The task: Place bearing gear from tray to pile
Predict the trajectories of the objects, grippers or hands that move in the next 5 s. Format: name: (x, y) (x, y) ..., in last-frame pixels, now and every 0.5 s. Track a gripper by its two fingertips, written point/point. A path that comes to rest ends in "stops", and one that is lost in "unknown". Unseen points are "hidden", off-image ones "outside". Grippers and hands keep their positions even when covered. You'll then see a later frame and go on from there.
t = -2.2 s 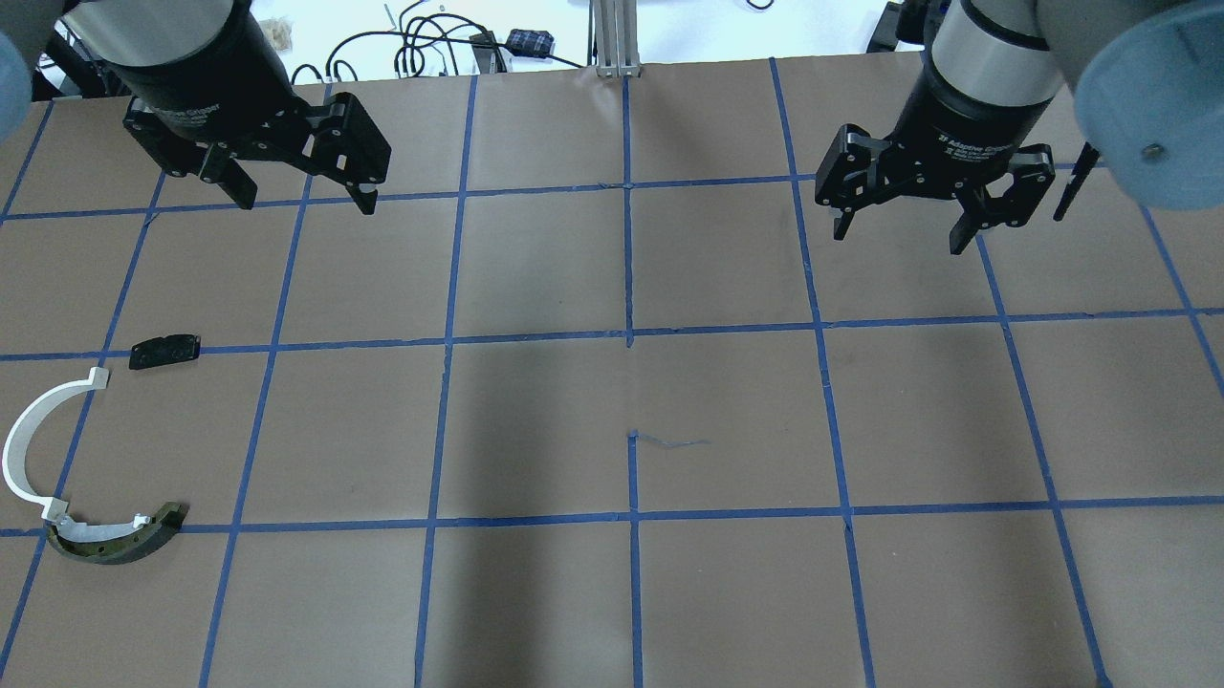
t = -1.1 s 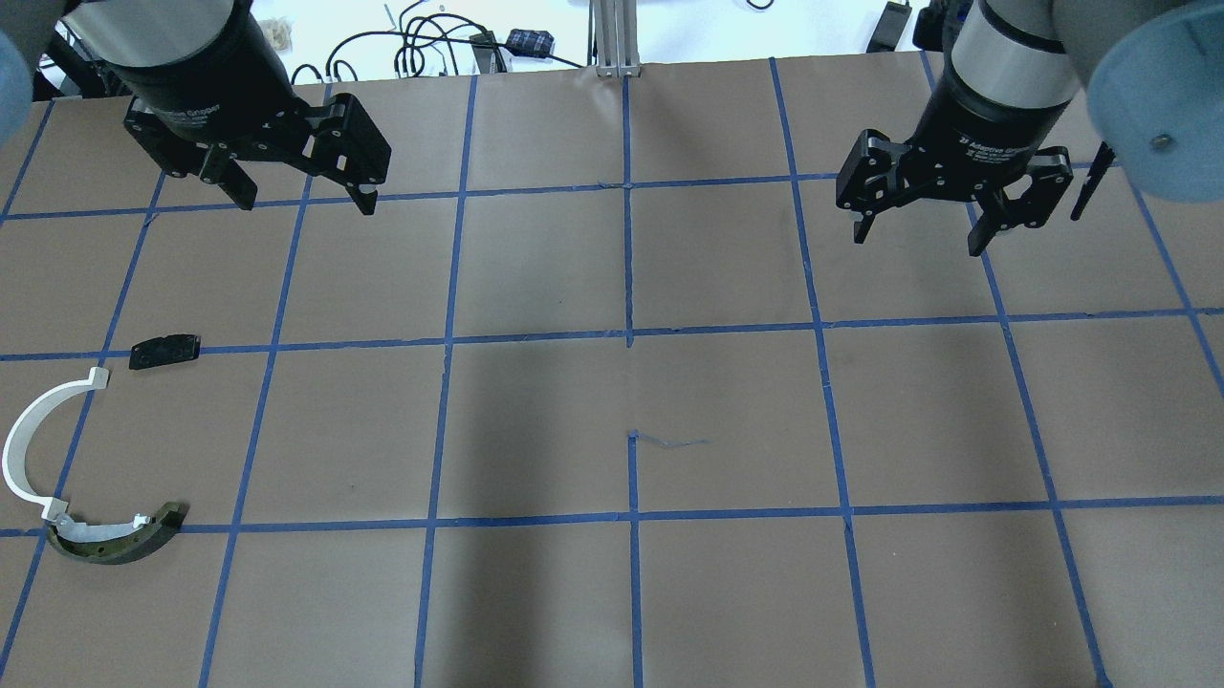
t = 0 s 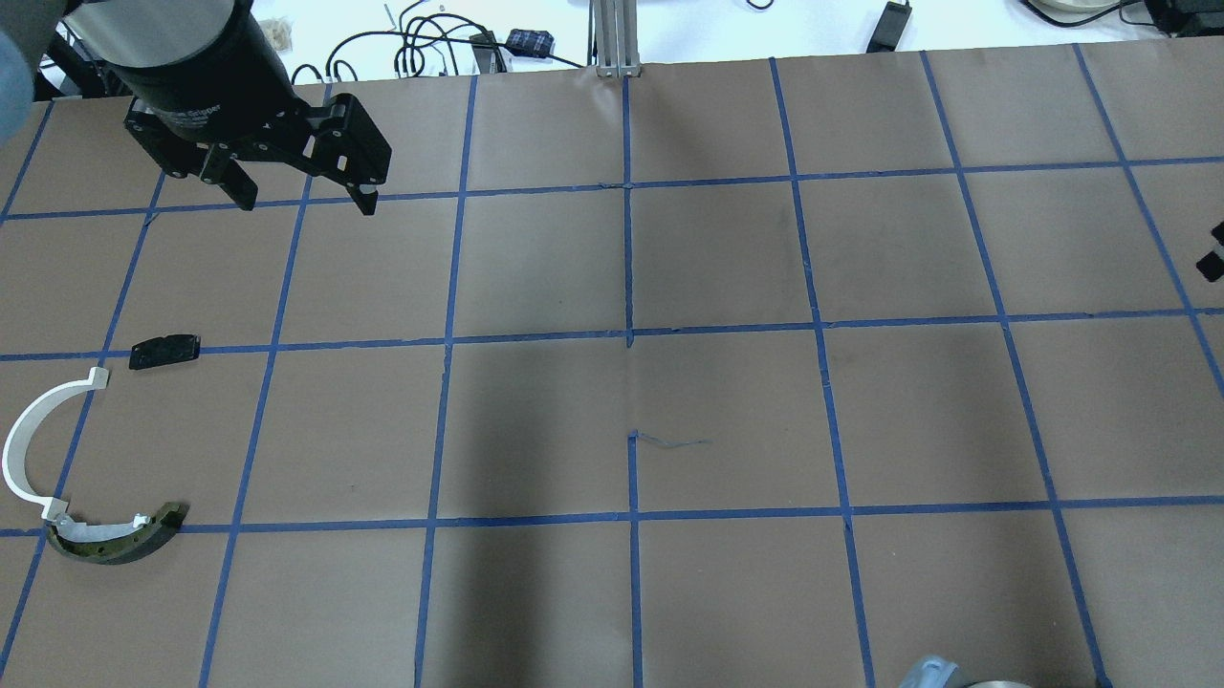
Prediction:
robot's right gripper: outside outside outside outside outside outside outside outside outside outside (1183, 261)/(1192, 247)

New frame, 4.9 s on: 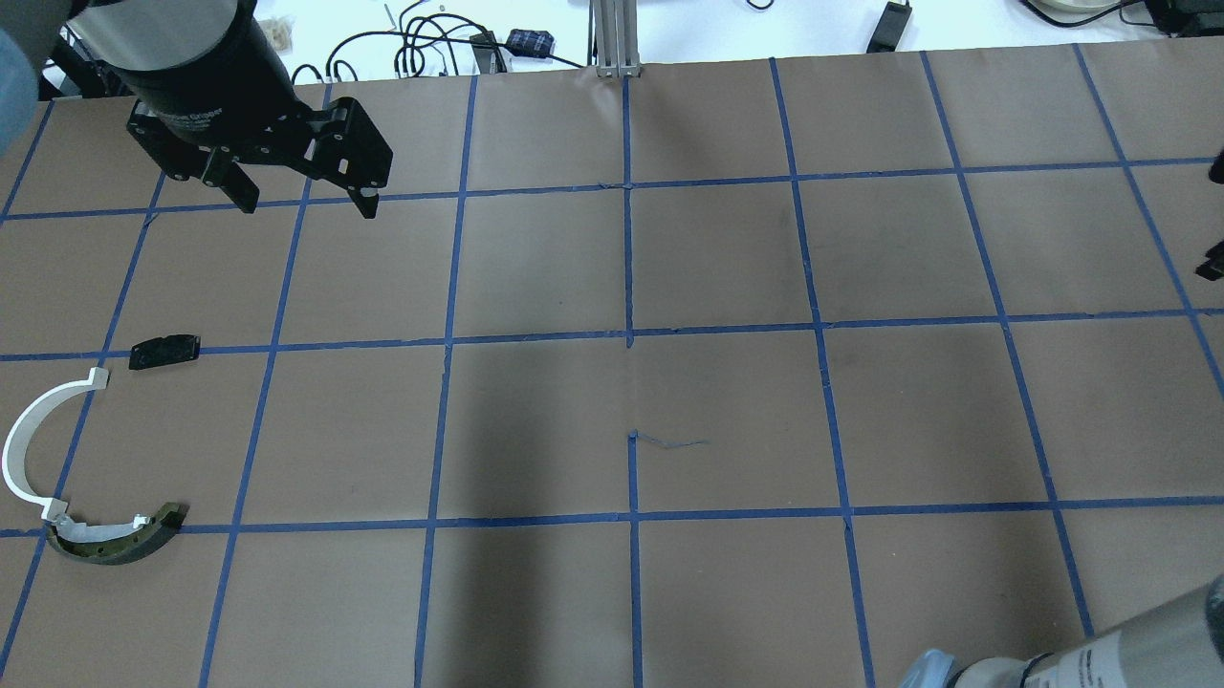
small black bearing gear: (1205, 273) (952, 229) (810, 251) (696, 301) (634, 350) (618, 367) stops
robot's left gripper: (260, 204)/(370, 208) (260, 204)/(370, 208) (259, 204)/(369, 208) (255, 203)/(364, 208) (235, 201)/(342, 205) (288, 233)/(388, 242) (321, 250)/(414, 258) (450, 291)/(534, 291) (548, 337)/(624, 335) (567, 350)/(637, 350) (569, 371)/(634, 370)
robot's right gripper: (1219, 271)/outside (942, 227)/(957, 219) (747, 272)/(765, 268) (637, 342)/(655, 338) (619, 372)/(636, 368) (599, 356)/(643, 347) (662, 285)/(732, 281) (857, 222)/(931, 233) (1095, 237)/(1178, 247) outside outside

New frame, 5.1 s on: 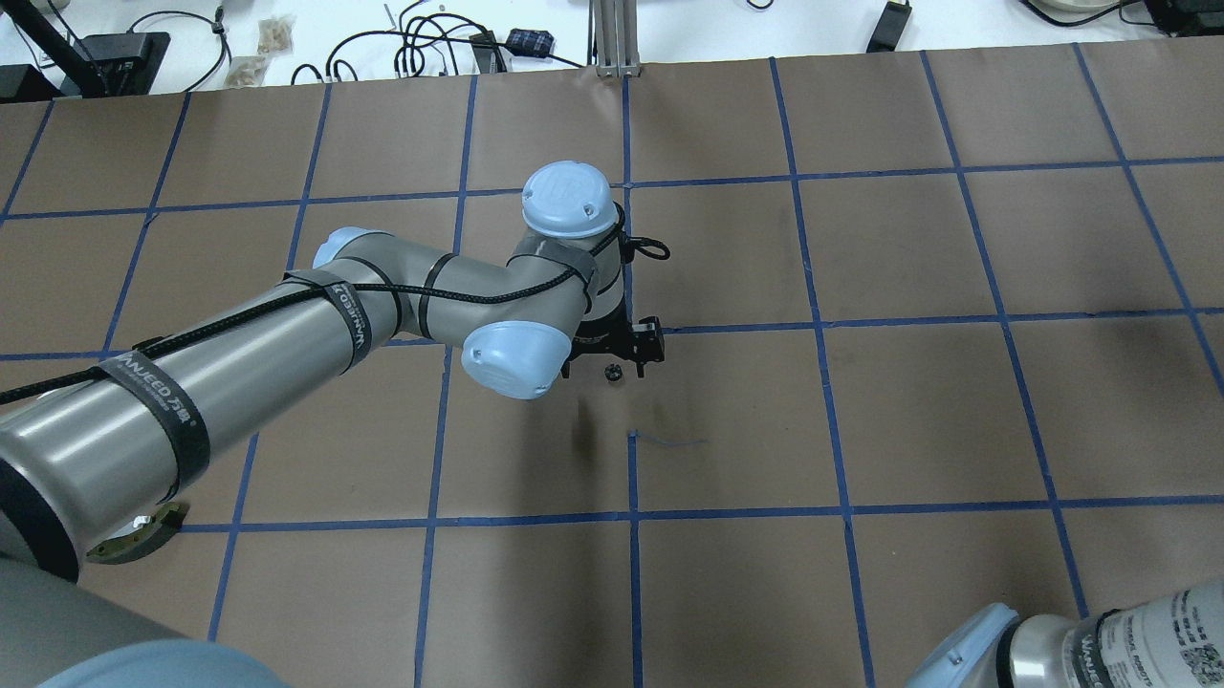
small black bearing gear: (614, 373) (614, 373) (614, 373) (614, 373) (609, 373) (497, 350) (371, 325) (219, 339) (165, 361) (153, 380) (145, 404)
small black bearing gear: hidden hidden hidden hidden hidden hidden hidden hidden (1161, 262) (955, 244) (688, 309)
robot's left gripper: (569, 372)/(634, 372) (580, 376)/(627, 376) (583, 371)/(628, 370) (586, 372)/(624, 372) (598, 371)/(614, 371) (556, 330)/(573, 333) (393, 311)/(410, 317) (201, 333)/(215, 339) (153, 356)/(166, 362) (130, 368)/(154, 379) (101, 358)/(154, 377)
robot's right gripper: outside outside outside outside outside outside outside outside (1135, 251)/(1156, 255) (846, 247)/(864, 254) (670, 319)/(688, 325)

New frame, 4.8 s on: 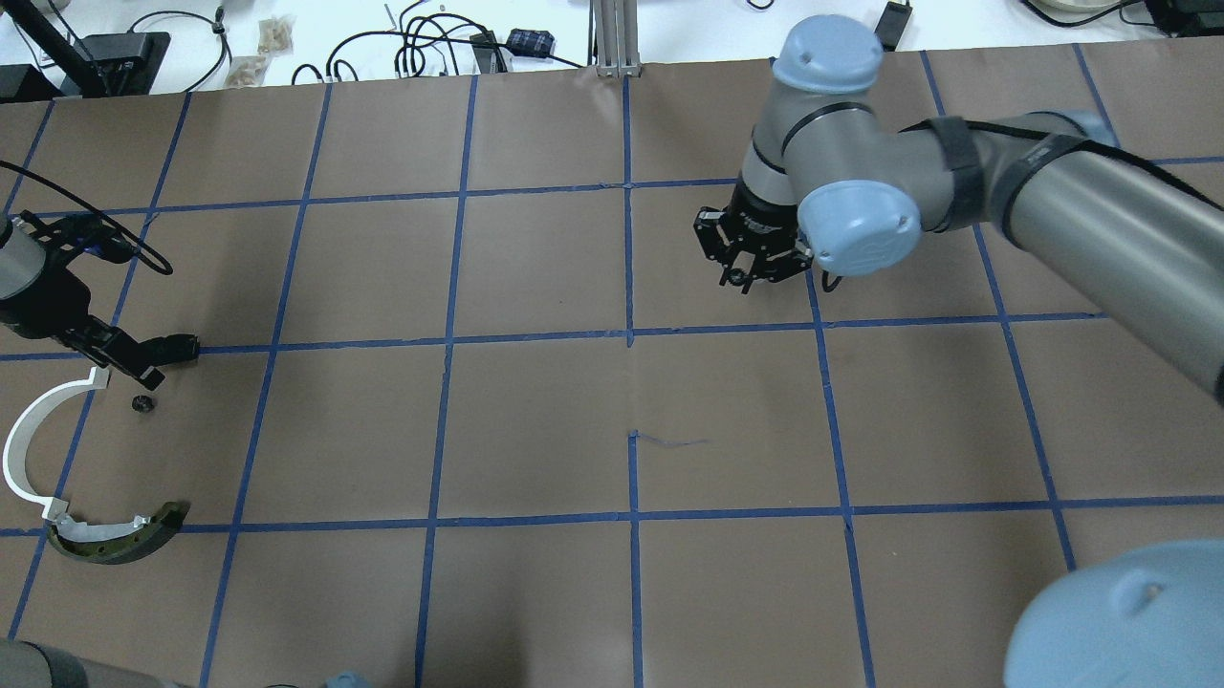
small black bearing gear: (736, 277) (618, 356) (591, 386) stops
robot's left gripper: (110, 361)/(154, 380) (105, 361)/(163, 373) (129, 339)/(194, 346) (179, 317)/(252, 320) (338, 304)/(416, 301) (498, 333)/(572, 327) (558, 374)/(626, 365) (564, 379)/(630, 371) (552, 387)/(617, 388) (555, 378)/(616, 382) (571, 383)/(602, 384)
robot's right gripper: (729, 286)/(747, 292) (610, 366)/(627, 372) (582, 384)/(615, 395) (638, 300)/(709, 320) (804, 246)/(887, 262) (861, 219)/(957, 236) (881, 245)/(980, 256) (891, 251)/(994, 259) (857, 262)/(958, 264) stops

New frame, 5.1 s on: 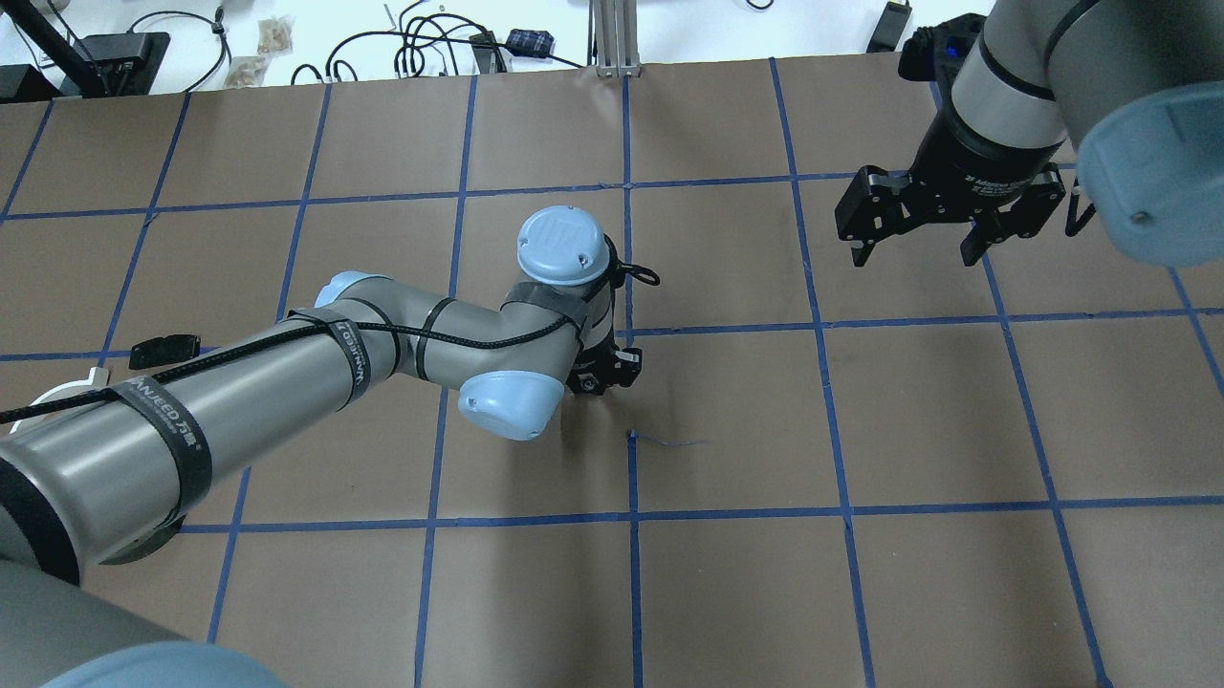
small black bearing gear: hidden hidden (147, 405) (147, 405) (147, 405) (147, 405) (151, 401) (187, 386) stops
small black bearing gear: (591, 386) (591, 386) (492, 351) (341, 336) (161, 357) (146, 363) (143, 395) (106, 425) (88, 434) (97, 428) (98, 428)
robot's left gripper: (573, 383)/(601, 385) (574, 372)/(592, 374) (494, 346)/(512, 351) (283, 324)/(296, 335) (166, 345)/(175, 356) (145, 355)/(153, 367) (122, 382)/(131, 393) (110, 372)/(129, 396) (113, 327)/(135, 351) (168, 226)/(217, 247) (202, 183)/(299, 196)
robot's right gripper: (862, 259)/(963, 258) (864, 263)/(964, 262) (867, 261)/(968, 261) (863, 261)/(965, 261) (864, 261)/(967, 261) (866, 262)/(969, 262) (865, 266)/(968, 266) (865, 267)/(968, 267) (867, 266)/(970, 266) (870, 268)/(973, 268) (869, 285)/(973, 285)

